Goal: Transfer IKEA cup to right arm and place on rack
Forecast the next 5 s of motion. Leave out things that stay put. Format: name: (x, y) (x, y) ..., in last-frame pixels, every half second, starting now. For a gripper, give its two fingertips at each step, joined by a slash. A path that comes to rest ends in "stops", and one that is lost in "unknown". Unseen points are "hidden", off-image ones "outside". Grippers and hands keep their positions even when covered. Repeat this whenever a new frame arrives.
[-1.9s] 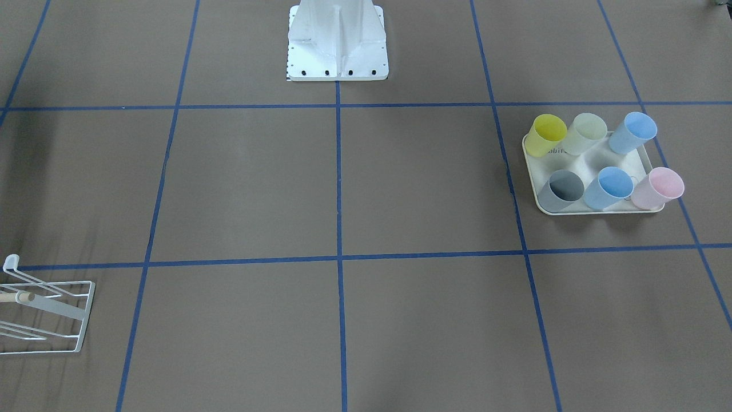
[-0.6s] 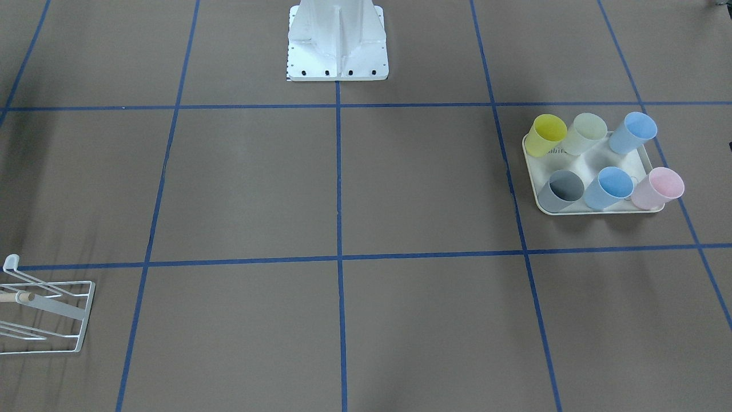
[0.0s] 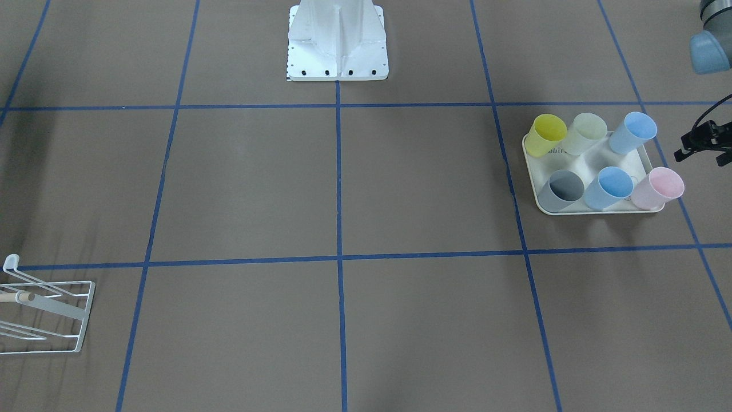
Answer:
light blue cup: (633, 133) (633, 133) (633, 133) (633, 133) (635, 133) (659, 137) (683, 141) (653, 146) (590, 154) (527, 161) (432, 153)
robot's left gripper: (716, 163)/(677, 158) (690, 143)/(654, 137) (687, 127)/(653, 121) (678, 130)/(644, 122) (667, 137)/(638, 130) (643, 128)/(639, 127) (693, 131)/(692, 130) (698, 147)/(697, 147) (642, 159)/(642, 159) (537, 153)/(536, 154) (429, 151)/(428, 151)
robot's right gripper: outside outside outside outside outside outside outside (38, 193)/outside (123, 174)/(94, 192) (202, 141)/(178, 161) (276, 98)/(253, 125)

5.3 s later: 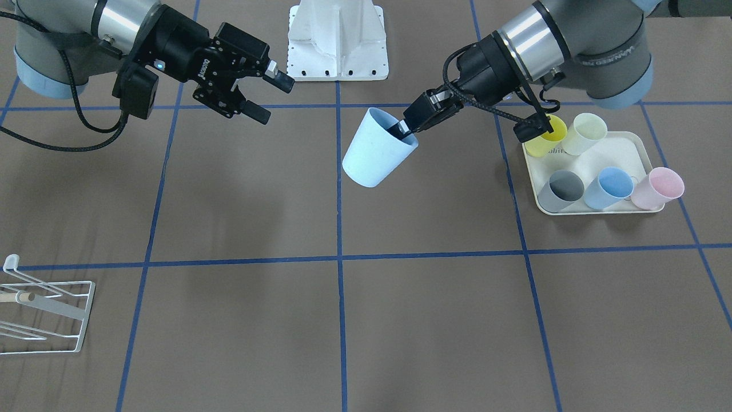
light blue cup: (379, 148) (374, 105) (370, 63) (368, 37) (368, 25) (368, 13) (368, 7) (367, 6) (359, 12) (329, 40) (299, 68)
robot's left gripper: (391, 142)/(390, 142) (392, 120)/(392, 120) (374, 58)/(374, 58) (377, 22)/(377, 22) (376, 4)/(376, 4) outside outside outside outside outside (452, 51)/(482, 36)
robot's right gripper: (289, 91)/(267, 120) (301, 53)/(291, 93) (314, 27)/(306, 73) (321, 4)/(315, 55) outside/(329, 46) outside/(337, 41) outside/(342, 39) outside/(344, 31) outside/(348, 25) outside/(345, 26) (306, 16)/(306, 57)

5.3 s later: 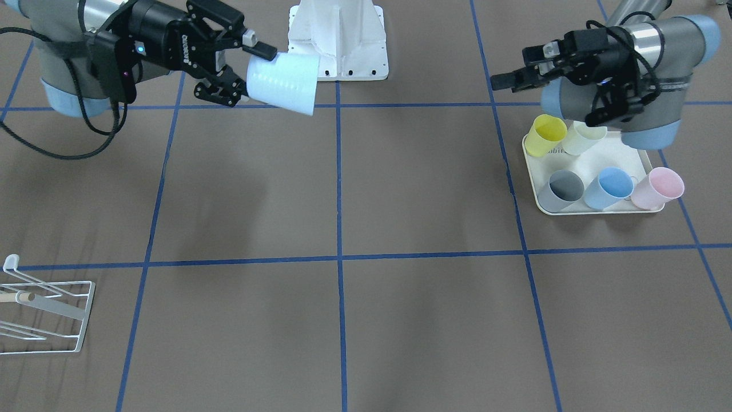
light blue cup: (282, 82) (169, 145) (56, 207) (0, 240) (0, 244) (4, 250) (16, 259) (28, 268) stops
robot's left gripper: (495, 87)/(523, 61) (540, 154)/(538, 129) (594, 200)/(578, 186) (627, 206)/(610, 196) (627, 205)/(611, 196) (627, 205)/(611, 196) (627, 205)/(611, 195) (627, 205)/(611, 195) (630, 207)/(613, 197) (688, 224)/(656, 213) outside/(702, 205)
robot's right gripper: (272, 64)/(267, 101) (179, 160)/(158, 186) (37, 219)/(1, 233) outside outside outside (7, 248)/outside (19, 259)/outside (23, 256)/outside (27, 256)/outside (29, 253)/outside

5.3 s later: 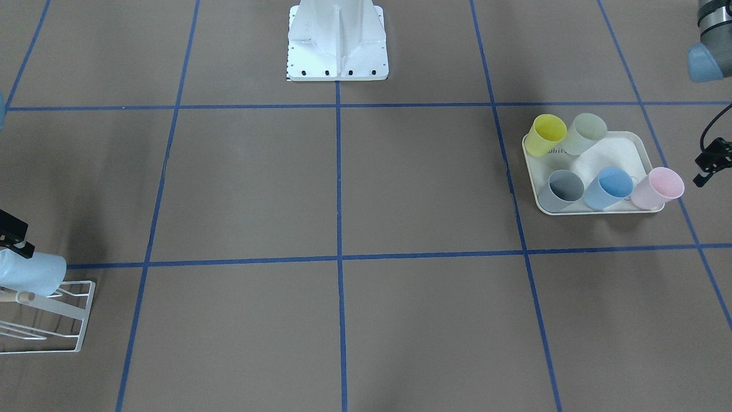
pink cup: (658, 189) (658, 189) (658, 189) (658, 189) (672, 182) (688, 175) (695, 168) (681, 155) (638, 128) (552, 90) (467, 52)
robot's left gripper: outside/(698, 186) (713, 184)/(674, 183) (705, 184)/(670, 183) (681, 183)/(662, 183) (662, 180)/(661, 180) (685, 174)/(684, 174) (714, 169)/(713, 169) (691, 154)/(691, 154) (629, 127)/(629, 127) (535, 100)/(535, 99) (437, 50)/(437, 50)
robot's right gripper: (30, 253)/outside (33, 247)/outside (35, 245)/outside (39, 245)/outside (41, 245)/outside (41, 245)/outside (65, 239)/(11, 252) (133, 207)/(85, 217) (214, 148)/(183, 165) (260, 93)/(237, 122) (289, 38)/(278, 79)

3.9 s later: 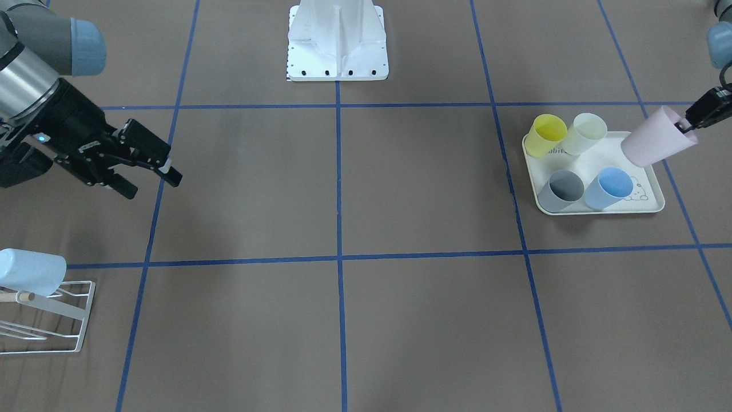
pink cup: (658, 137) (572, 99) (487, 61) (415, 27) (388, 11) (366, 0) (360, 0) (353, 0) (349, 0) (331, 14) (286, 49)
robot's left gripper: (647, 131)/(647, 131) (561, 108)/(561, 108) (453, 61)/(453, 61) (404, 17)/(404, 16) outside outside outside outside outside outside (359, 1)/outside
robot's right gripper: (199, 165)/(163, 179) (251, 103)/(227, 130) (285, 52)/(271, 91) outside/(291, 49) outside/(314, 23) outside/(326, 12) outside/(330, 10) outside/(333, 8) outside/(336, 4) outside/(338, 1) outside

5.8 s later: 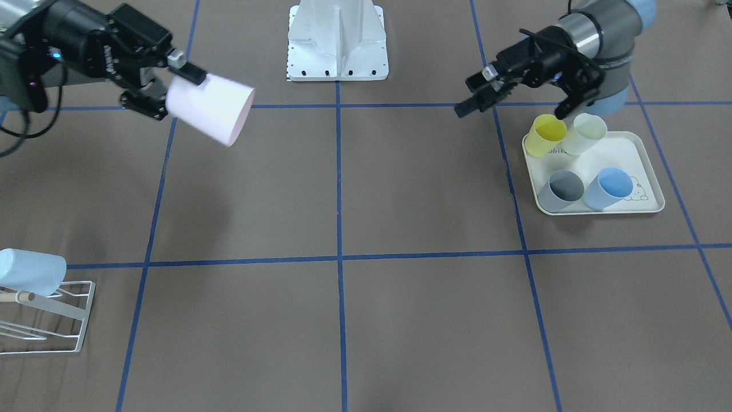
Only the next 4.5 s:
pink cup: (212, 108) (84, 168) (0, 208) hidden hidden hidden hidden hidden hidden hidden
robot's left gripper: (472, 123)/(481, 99) (578, 166)/(576, 151) (666, 197)/(642, 189) (719, 206)/(683, 203) (722, 199)/(685, 196) (721, 197)/(684, 194) stops
robot's right gripper: (184, 96)/(179, 129) (40, 169)/(20, 191) outside outside outside outside outside outside outside outside

